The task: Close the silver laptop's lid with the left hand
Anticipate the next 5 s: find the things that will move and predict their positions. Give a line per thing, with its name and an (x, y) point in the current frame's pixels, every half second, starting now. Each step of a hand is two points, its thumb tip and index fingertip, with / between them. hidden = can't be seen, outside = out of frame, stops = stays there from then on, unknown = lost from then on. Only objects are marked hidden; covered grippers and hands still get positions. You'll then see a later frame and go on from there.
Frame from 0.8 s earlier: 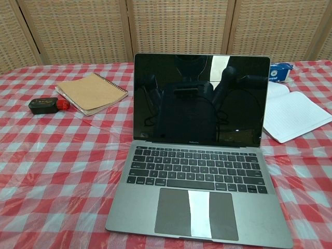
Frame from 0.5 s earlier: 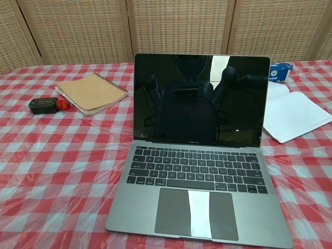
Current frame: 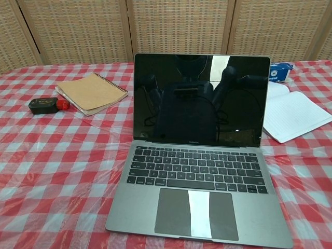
left five-fingered robot hand: outside outside outside (36, 15)/(81, 5) (108, 9)/(145, 13) (154, 15)/(183, 26) (173, 27)/(195, 42) (181, 37)/(199, 57) (185, 33)/(199, 57) (191, 27)/(206, 58) (186, 35)/(204, 67)

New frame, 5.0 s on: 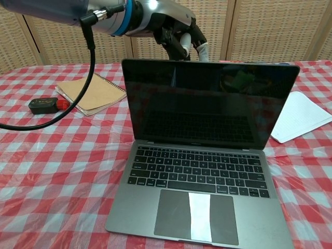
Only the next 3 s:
silver laptop: (203, 151) (203, 162) (202, 178) (201, 194) stops
left five-fingered robot hand: (186, 35)/(204, 67) (170, 50)/(191, 86) (156, 74)/(177, 115) (149, 117)/(168, 160) (150, 157)/(166, 198) (151, 177)/(164, 215) (150, 178)/(172, 180)

